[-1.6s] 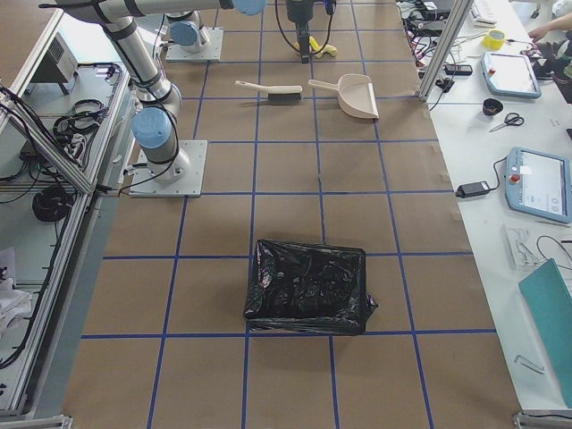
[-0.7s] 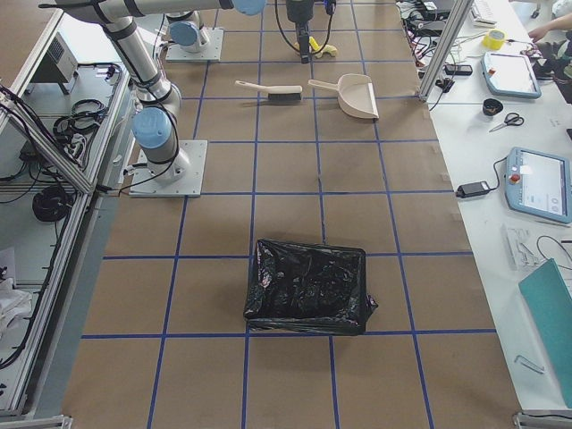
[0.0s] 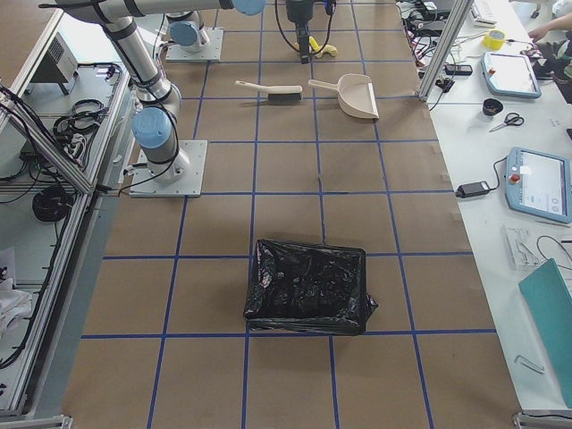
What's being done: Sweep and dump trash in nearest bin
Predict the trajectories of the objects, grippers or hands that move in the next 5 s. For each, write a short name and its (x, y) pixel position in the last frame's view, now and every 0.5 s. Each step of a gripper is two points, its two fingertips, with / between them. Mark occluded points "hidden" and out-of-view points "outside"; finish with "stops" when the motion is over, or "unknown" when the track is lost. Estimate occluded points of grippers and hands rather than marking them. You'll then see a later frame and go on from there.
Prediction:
robot's left gripper: outside outside outside outside outside/(319, 5) (331, 15)/(335, 27) (341, 35)/(346, 47) (340, 56)/(345, 69) (332, 71)/(334, 84) (322, 79)/(322, 92) (321, 83)/(320, 95)
robot's right gripper: (303, 46)/(305, 64) (303, 46)/(305, 64) (301, 49)/(303, 67) (295, 72)/(297, 90) (284, 75)/(287, 91) (266, 71)/(269, 84) (251, 73)/(253, 87) (247, 80)/(248, 94) (246, 84)/(247, 93) stops

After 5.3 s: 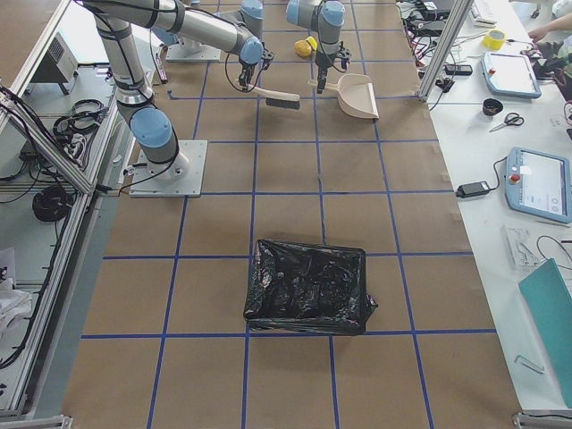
beige hand brush: (275, 97) (275, 100) (274, 102) (274, 102) (275, 101) (275, 101) (275, 101) (280, 94) (285, 87) (288, 74) (291, 62)
beige dustpan: (354, 95) (354, 93) (356, 90) (364, 70) (362, 51) (359, 33) (342, 26) (329, 19) (317, 12) (317, 14) (316, 17)
robot's left gripper: (318, 85)/(318, 94) (318, 88)/(318, 93) (320, 84)/(320, 89) (328, 61)/(327, 66) (333, 29)/(330, 34) (328, 16)/(325, 20) (321, 5)/(316, 7) outside outside outside (313, 1)/(307, 1)
robot's right gripper: (246, 90)/(244, 93) (248, 92)/(245, 94) (248, 91)/(245, 94) (248, 91)/(245, 94) (249, 91)/(245, 93) (249, 90)/(246, 93) (249, 90)/(246, 93) (251, 89)/(248, 92) (260, 77)/(256, 80) (266, 58)/(263, 61) (267, 50)/(264, 53)

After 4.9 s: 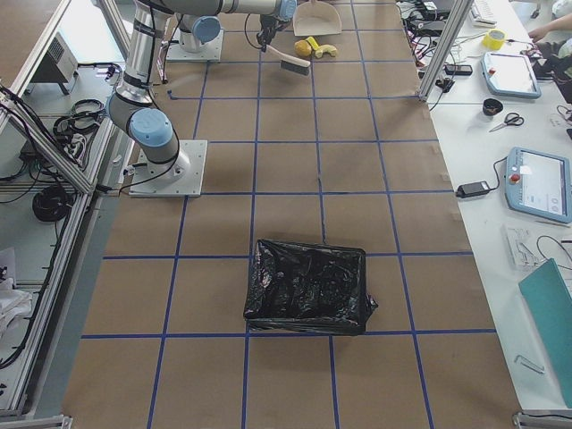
beige hand brush: (290, 63) (293, 58) (297, 56) (300, 51) (302, 43) (304, 35) (307, 37) (311, 40) stops
beige dustpan: (316, 16) (314, 24) stops
orange-brown potato-like lump: (303, 48) (303, 48) (303, 48) hidden hidden hidden hidden hidden (301, 29) stops
yellow sponge: (313, 44) (313, 44) (313, 44) (313, 40) (312, 33) (312, 26) stops
robot's left gripper: outside (310, 6)/(304, 6) (311, 9)/(305, 9) stops
robot's right gripper: (267, 51)/(263, 54) (270, 48)/(267, 51) (273, 48)/(270, 50) (276, 47)/(274, 50) (277, 41)/(275, 45) (278, 38)/(279, 42) (281, 39)/(284, 43) (281, 38)/(283, 42) (285, 38)/(284, 41) (291, 36)/(289, 40) (286, 37)/(287, 41)

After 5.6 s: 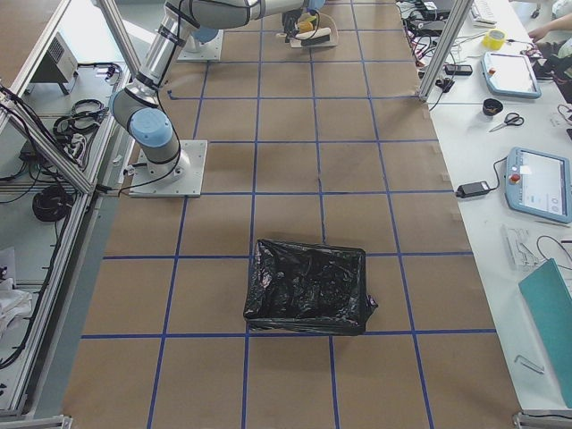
beige hand brush: (311, 37) (304, 52) (296, 68) (289, 84) (285, 86) (282, 88) (279, 89) stops
beige dustpan: (313, 28) (313, 18) (313, 9) (313, 0) hidden hidden hidden hidden hidden hidden hidden
orange-brown potato-like lump: (304, 27) (303, 18) (302, 9) (301, 0) hidden hidden hidden hidden hidden hidden hidden
robot's left gripper: (313, 9)/(307, 9) (313, 9)/(307, 10) (309, 2)/(303, 2) outside outside outside outside outside outside outside outside
robot's right gripper: (284, 41)/(286, 45) (282, 37)/(283, 41) (277, 57)/(277, 60) (260, 84)/(260, 88) (252, 84)/(252, 88) (249, 82)/(248, 86) (249, 84)/(248, 88) (249, 84)/(248, 88) (250, 82)/(248, 90) (253, 77)/(250, 90) (268, 52)/(266, 65)

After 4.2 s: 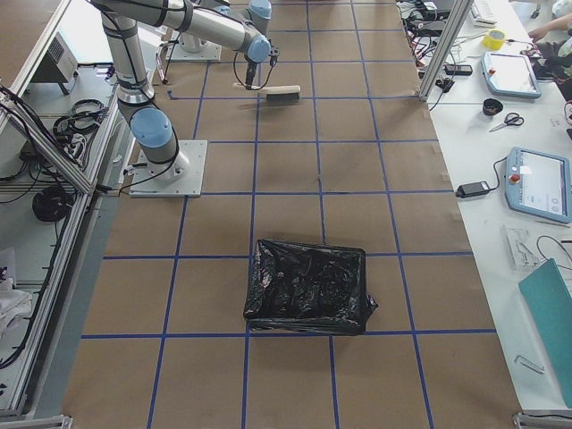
robot's right gripper: (251, 78)/(248, 91) (259, 71)/(255, 84) (277, 32)/(276, 46) (285, 12)/(284, 27) (303, 25)/(303, 42) (316, 42)/(318, 56) (315, 43)/(317, 58) (312, 44)/(313, 60) stops

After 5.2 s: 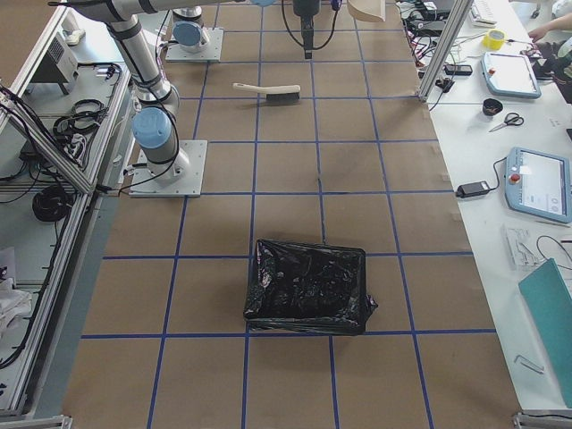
beige dustpan: (365, 4) (361, 19) (360, 39) (360, 59) (359, 78) (357, 87) stops
robot's left gripper: outside (324, 11)/(324, 16) (325, 32)/(324, 36) (324, 53)/(323, 57) (323, 70)/(322, 75) (322, 81)/(322, 86) (322, 82)/(322, 86) (322, 82)/(322, 87) (322, 81)/(322, 88) (323, 71)/(323, 84) (329, 49)/(330, 62)

